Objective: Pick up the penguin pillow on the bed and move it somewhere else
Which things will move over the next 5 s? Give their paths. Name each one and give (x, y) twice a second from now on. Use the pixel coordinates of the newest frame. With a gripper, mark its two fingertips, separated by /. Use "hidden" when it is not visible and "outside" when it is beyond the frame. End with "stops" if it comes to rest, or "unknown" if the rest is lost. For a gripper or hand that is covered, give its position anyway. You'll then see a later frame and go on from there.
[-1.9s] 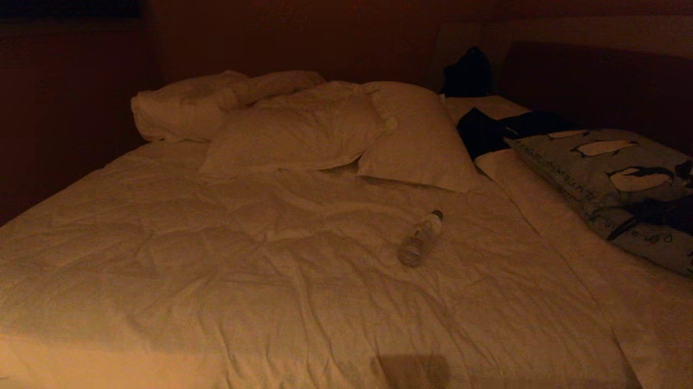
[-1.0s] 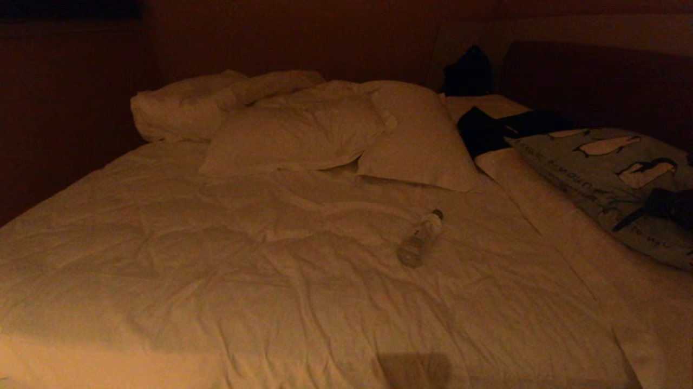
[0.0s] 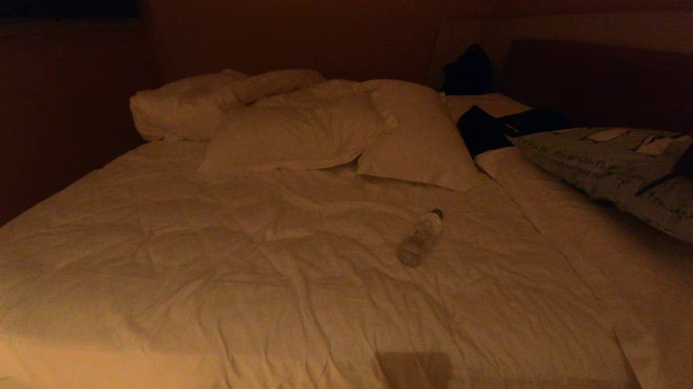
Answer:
penguin-print pillow: (632, 175) (632, 170) (616, 154) (609, 138) (606, 127) (601, 124) (599, 127) (601, 131) (596, 132) (592, 132) (590, 133)
robot's right gripper: (683, 155)/(685, 155) outside outside outside outside outside outside outside outside outside outside

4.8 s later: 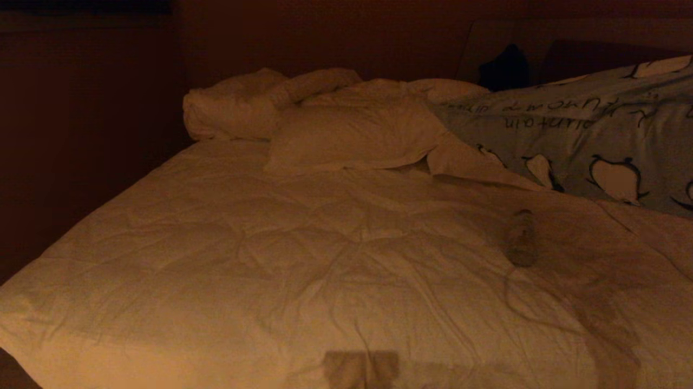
penguin-print pillow: (589, 133) (590, 134) (592, 134) (593, 135) (594, 136) (599, 140) (611, 153) (622, 165) hidden hidden hidden

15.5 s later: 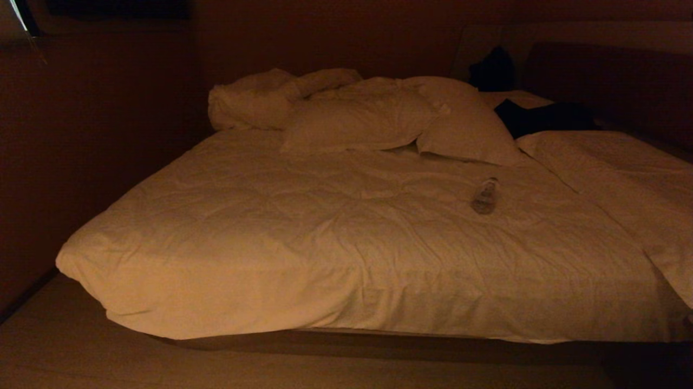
robot's right gripper: outside outside outside outside (648, 241)/(648, 241) (621, 239)/(621, 239) (638, 258)/(639, 258) (689, 308)/(689, 308) outside outside outside

